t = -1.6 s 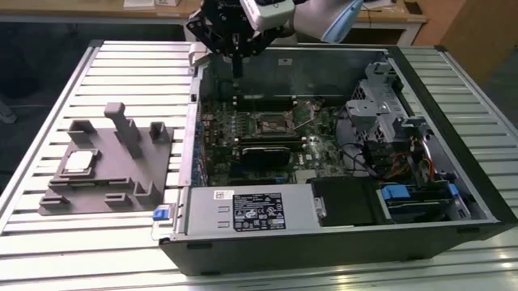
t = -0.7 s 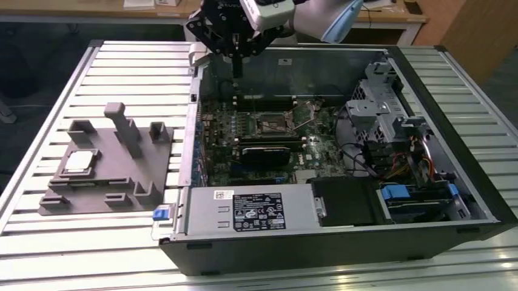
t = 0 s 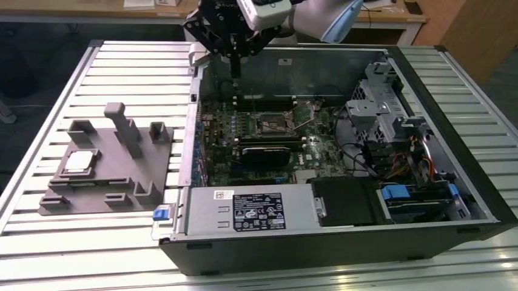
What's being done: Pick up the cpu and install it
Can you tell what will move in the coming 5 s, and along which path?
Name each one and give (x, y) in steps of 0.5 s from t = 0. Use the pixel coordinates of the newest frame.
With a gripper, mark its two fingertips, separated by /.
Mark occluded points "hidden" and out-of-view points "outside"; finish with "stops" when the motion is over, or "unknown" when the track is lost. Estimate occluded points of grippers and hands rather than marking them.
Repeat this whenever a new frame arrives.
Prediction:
gripper: (238, 83)/(237, 83) (234, 83)/(234, 83) (230, 83)/(230, 83) (226, 83)/(226, 83) (221, 84)/(221, 84) (216, 84)/(216, 84) (211, 84)/(211, 84) (206, 84)/(206, 84) (201, 84)/(200, 84) (195, 84)/(195, 84) (190, 84)/(189, 84)

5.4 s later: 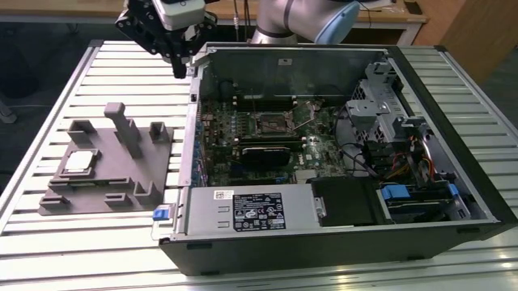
gripper: (185, 84)/(185, 84) (179, 84)/(179, 84) (173, 85)/(173, 85) (167, 85)/(166, 85) (161, 85)/(160, 85) (154, 85)/(154, 85) (148, 86)/(148, 86) (142, 87)/(142, 87) (136, 87)/(135, 87) (129, 88)/(129, 88) (123, 89)/(122, 89)

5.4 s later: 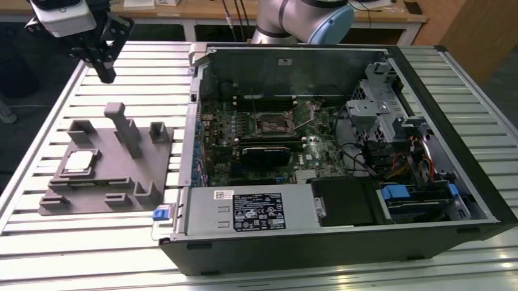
gripper: (118, 90)/(117, 90) (112, 91)/(111, 91) (105, 93)/(104, 93) (98, 95)/(97, 95) (92, 97)/(92, 97) (90, 100)/(90, 100) (89, 104)/(89, 104) (88, 106)/(87, 106) (86, 109)/(86, 109) (85, 112)/(85, 112) (85, 115)/(85, 115)

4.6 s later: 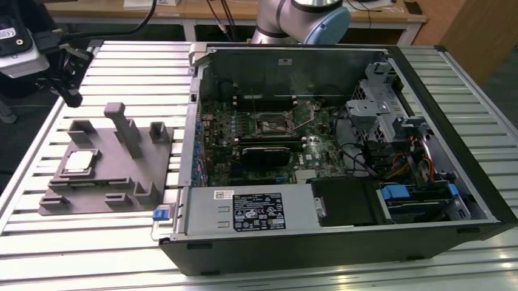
gripper: (85, 112)/(85, 112) (85, 115)/(85, 115) (85, 117)/(84, 117) (84, 119)/(83, 119) (83, 121)/(83, 121) stops

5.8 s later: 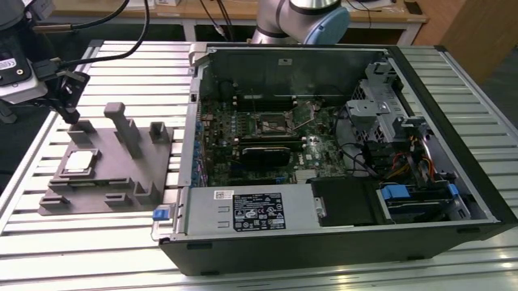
gripper: (83, 128)/(82, 128) (82, 130)/(82, 130) (82, 131)/(82, 131) (82, 133)/(82, 133) (82, 135)/(82, 135) (82, 137)/(82, 137) (82, 140)/(81, 140) (81, 142)/(81, 142) (81, 145)/(80, 145) (81, 148)/(80, 148) (81, 150)/(81, 150)

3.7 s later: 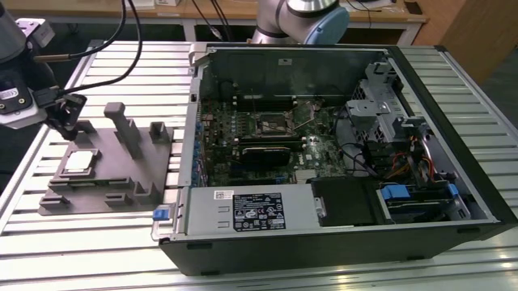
gripper: (81, 143)/(81, 143) (80, 146)/(80, 146) (81, 149)/(80, 149) (81, 151)/(81, 151) (81, 154)/(81, 154) (82, 158)/(82, 158) (83, 160)/(83, 160) (85, 163)/(84, 163) stops

